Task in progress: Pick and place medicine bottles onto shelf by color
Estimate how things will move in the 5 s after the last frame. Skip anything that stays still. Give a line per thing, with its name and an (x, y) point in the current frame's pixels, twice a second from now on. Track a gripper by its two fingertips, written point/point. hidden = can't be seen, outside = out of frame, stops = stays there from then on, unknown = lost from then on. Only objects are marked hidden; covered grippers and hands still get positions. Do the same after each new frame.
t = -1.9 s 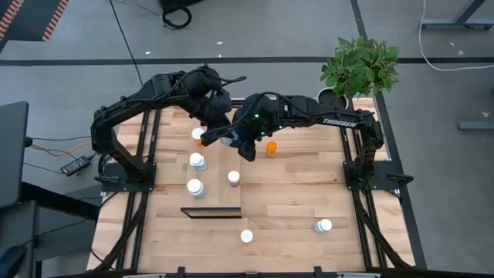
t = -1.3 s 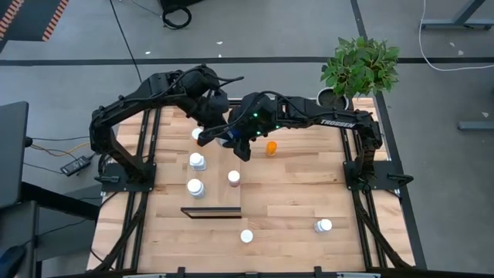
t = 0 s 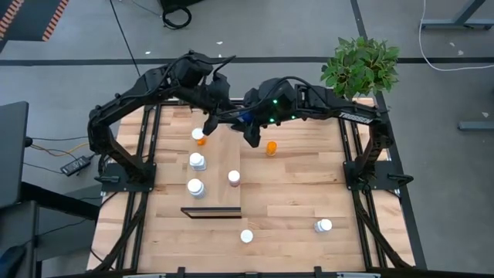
white bottle with blue cap: (241, 119) (238, 109) (236, 100) (233, 90) (220, 92) (209, 97) (204, 106) (203, 116) (201, 113) stops
robot's left gripper: (240, 110)/(239, 116) (240, 104)/(239, 111) (238, 96)/(238, 103) (229, 86)/(230, 92) (209, 82)/(210, 90) (204, 92)/(205, 98) (201, 105)/(203, 111) (201, 115)/(203, 120) (198, 110)/(201, 116) (196, 112)/(199, 119) (196, 115)/(199, 121)
robot's right gripper: (231, 131)/(235, 121) (238, 132)/(242, 122) (243, 132)/(247, 121) (253, 136)/(258, 126) (260, 136)/(264, 125) (260, 136)/(265, 126) (260, 136)/(265, 126) (262, 137)/(268, 128) stops

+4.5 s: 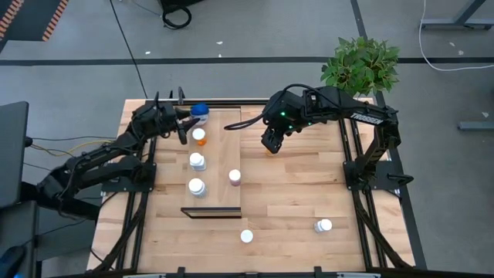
robot's left gripper: (196, 112)/(199, 119) (196, 115)/(199, 121) (196, 115)/(199, 122) (195, 113)/(199, 123) (191, 110)/(195, 120) (189, 111)/(194, 121) (184, 96)/(191, 106) (193, 99)/(199, 108) (193, 100)/(199, 109) (189, 83)/(195, 92) (180, 83)/(185, 91)
robot's right gripper: (262, 137)/(268, 128) (262, 137)/(269, 129) (262, 137)/(269, 128) (261, 136)/(267, 128) (261, 136)/(267, 128) (261, 135)/(268, 126) (261, 132)/(268, 123) (261, 132)/(267, 123) (261, 132)/(267, 123) (261, 132)/(268, 123) (271, 154)/(277, 145)

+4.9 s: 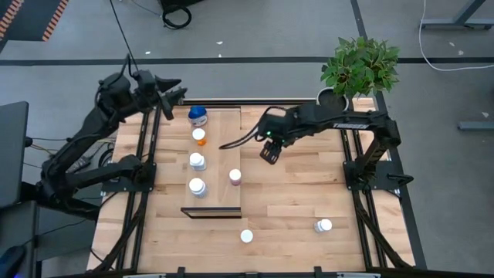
robot's left gripper: (182, 81)/(187, 89) (176, 89)/(181, 95) (180, 95)/(184, 101) stops
robot's right gripper: (268, 148)/(274, 139) (274, 161)/(279, 152) (270, 148)/(274, 138) (271, 150)/(276, 137) (271, 155)/(278, 144) (265, 162)/(266, 146) (249, 176)/(251, 158) (237, 184)/(239, 168) (236, 185)/(238, 172) (233, 184)/(234, 174) (233, 184)/(234, 176)

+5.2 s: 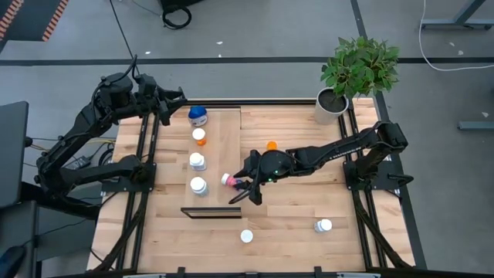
pink bottle with white cap: (232, 182) (235, 179) (233, 174) (230, 171) (230, 169) (224, 155) (219, 140) (218, 138) (218, 138) (217, 143) (220, 149)
robot's left gripper: (183, 94)/(187, 100) (183, 94)/(187, 100) (183, 95)/(187, 101) (183, 96)/(187, 102) (183, 96)/(187, 102) (191, 107)/(189, 117) (207, 123)/(201, 134) (215, 126)/(210, 137) (215, 133)/(211, 140) (214, 134)/(211, 142) (216, 142)/(212, 150)
robot's right gripper: (233, 186)/(234, 177) (237, 183)/(241, 170) (233, 184)/(238, 172) (233, 178)/(238, 167) (234, 176)/(237, 169) (225, 161)/(227, 152) (222, 148)/(224, 138) (221, 150)/(224, 140) (221, 147)/(224, 138) (221, 151)/(224, 137) (220, 153)/(224, 139)

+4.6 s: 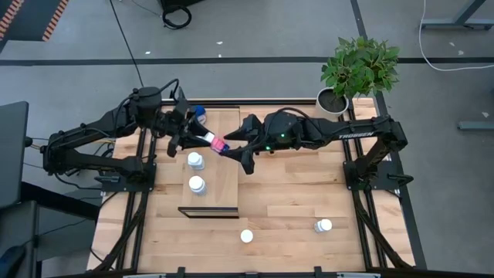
pink bottle with white cap: (217, 144) (221, 150) (225, 157) (227, 159) (228, 156) (228, 152) (227, 155) (227, 164) (232, 171) (228, 182) (222, 184)
robot's left gripper: (214, 136)/(211, 143) (217, 145)/(213, 152) (223, 152)/(220, 159) (225, 151)/(222, 159) (227, 148)/(223, 155) (228, 145)/(223, 154) (219, 130)/(215, 139) (201, 109)/(198, 118) (200, 99)/(200, 106) (197, 90)/(200, 97) (197, 90)/(200, 98)
robot's right gripper: (220, 153)/(224, 139) (221, 155)/(224, 143) (222, 160)/(225, 150) (224, 165)/(226, 155) (224, 164)/(226, 155) (224, 162)/(225, 155) (228, 166)/(229, 158) (223, 172)/(225, 162) (227, 178)/(229, 168) (224, 189)/(225, 179) (217, 190)/(218, 180)

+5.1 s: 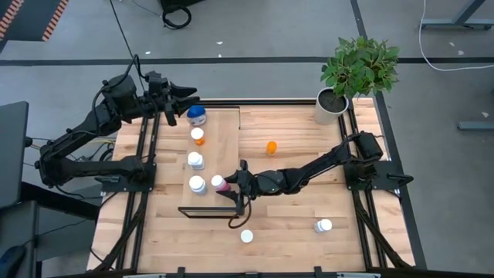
pink bottle with white cap: (221, 185) (220, 186) (219, 187) (228, 168) (237, 147) (238, 142) (237, 143) (238, 143) (238, 147) (239, 150) (237, 163)
robot's left gripper: (197, 90)/(200, 98) (197, 90)/(200, 98) (197, 91)/(200, 98) (201, 100)/(201, 108) (204, 132)/(201, 140) (230, 154)/(227, 160) (233, 143)/(232, 149) (235, 140)/(233, 146) (235, 141)/(233, 146) (236, 142)/(235, 147) (228, 141)/(226, 146)
robot's right gripper: (217, 190)/(219, 180) (218, 191)/(220, 180) (219, 191)/(221, 181) (221, 180)/(223, 171) (236, 151)/(241, 142) (236, 147)/(241, 139) (235, 149)/(240, 141) (235, 154)/(238, 145) (233, 162)/(237, 152) (233, 161)/(236, 152) (234, 169)/(237, 159)

